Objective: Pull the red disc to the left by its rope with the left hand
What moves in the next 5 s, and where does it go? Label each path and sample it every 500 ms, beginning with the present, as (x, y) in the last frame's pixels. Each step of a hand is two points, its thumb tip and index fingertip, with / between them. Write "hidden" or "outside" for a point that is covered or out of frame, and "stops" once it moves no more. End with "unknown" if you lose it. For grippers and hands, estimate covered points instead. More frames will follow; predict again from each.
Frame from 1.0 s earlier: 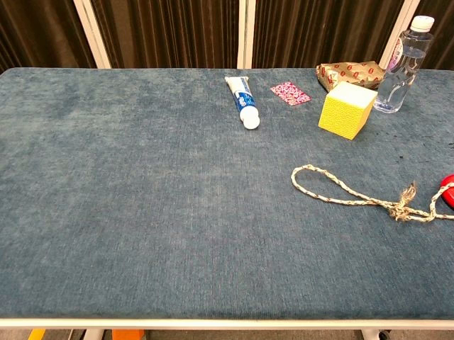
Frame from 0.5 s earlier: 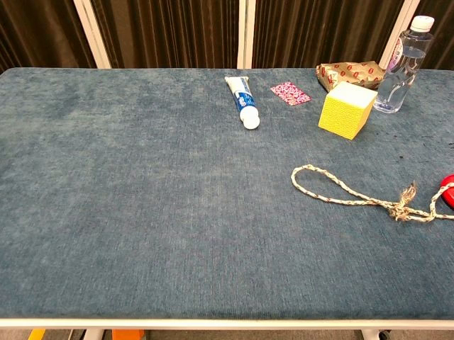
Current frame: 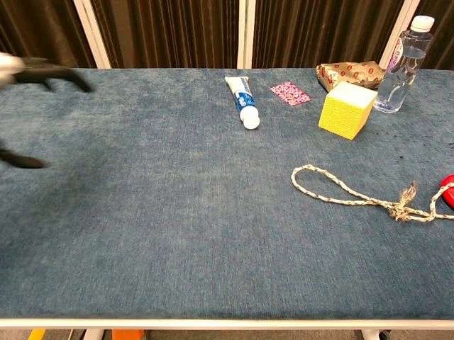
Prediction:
red disc: (453, 198) (453, 198) (453, 198) (453, 198) (453, 197) (453, 196) (451, 196) (335, 190) (113, 170) (60, 165) (60, 165)
knotted beige rope: (385, 200) (385, 200) (385, 200) (385, 200) (380, 196) (367, 186) (344, 180) (226, 149) (14, 124) (0, 145) (8, 163)
white robot hand with black fingers: (45, 165)/(92, 90) (177, 182)/(230, 121) (238, 201)/(297, 148) (260, 223)/(322, 177) (267, 217)/(325, 177) (258, 207)/(309, 176) (245, 189)/(258, 176) (139, 134)/(130, 121) outside outside (0, 145)/(41, 89)

